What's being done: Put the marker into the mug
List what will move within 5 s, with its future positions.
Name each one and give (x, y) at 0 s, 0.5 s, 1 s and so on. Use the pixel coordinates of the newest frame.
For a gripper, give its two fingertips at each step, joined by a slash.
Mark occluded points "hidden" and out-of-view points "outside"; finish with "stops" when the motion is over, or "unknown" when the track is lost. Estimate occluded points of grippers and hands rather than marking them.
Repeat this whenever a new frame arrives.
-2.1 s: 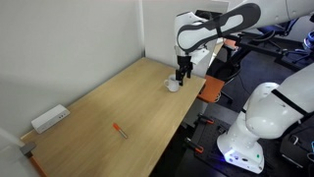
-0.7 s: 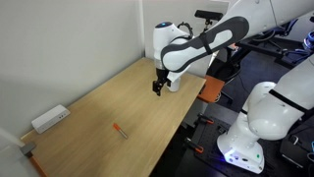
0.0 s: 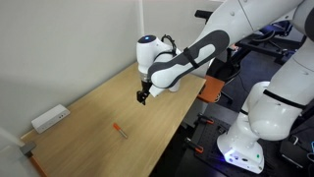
gripper: (155, 95)/(144, 104) (147, 101)/(136, 110) (139, 107)/(127, 117) (133, 116)/(121, 125) (132, 116)/(120, 125) (133, 116)/(120, 125) (131, 120)/(120, 129) (128, 120)/(116, 130) (125, 123)/(114, 131) (120, 126)/(116, 130) (118, 127)/(117, 128)

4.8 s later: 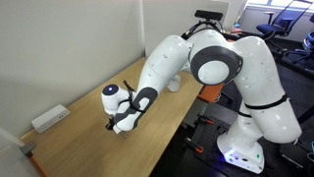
marker with orange cap: (120, 131) hidden hidden hidden hidden hidden (152, 83) hidden hidden hidden hidden
gripper: (119, 127)/(117, 128) (118, 126)/(117, 128) (116, 119)/(115, 120) (118, 107)/(116, 108) (125, 97)/(123, 98) (138, 90)/(136, 90) (149, 82)/(147, 82) (161, 75)/(159, 75) (169, 71)/(167, 70) (169, 71)/(168, 70) (173, 67)/(172, 66)

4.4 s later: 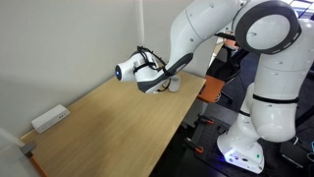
marker with orange cap: hidden hidden hidden (173, 70) (174, 73) (173, 77) (173, 80) stops
gripper: (169, 71)/(167, 70) (172, 68)/(171, 67) (176, 62)/(174, 61) (178, 60)/(177, 59) (181, 62)/(179, 61) (180, 65)/(179, 65) (179, 68)/(176, 67) (179, 66)/(172, 61) (175, 62)/(166, 57) (161, 68)/(150, 63) (149, 70)/(137, 68)

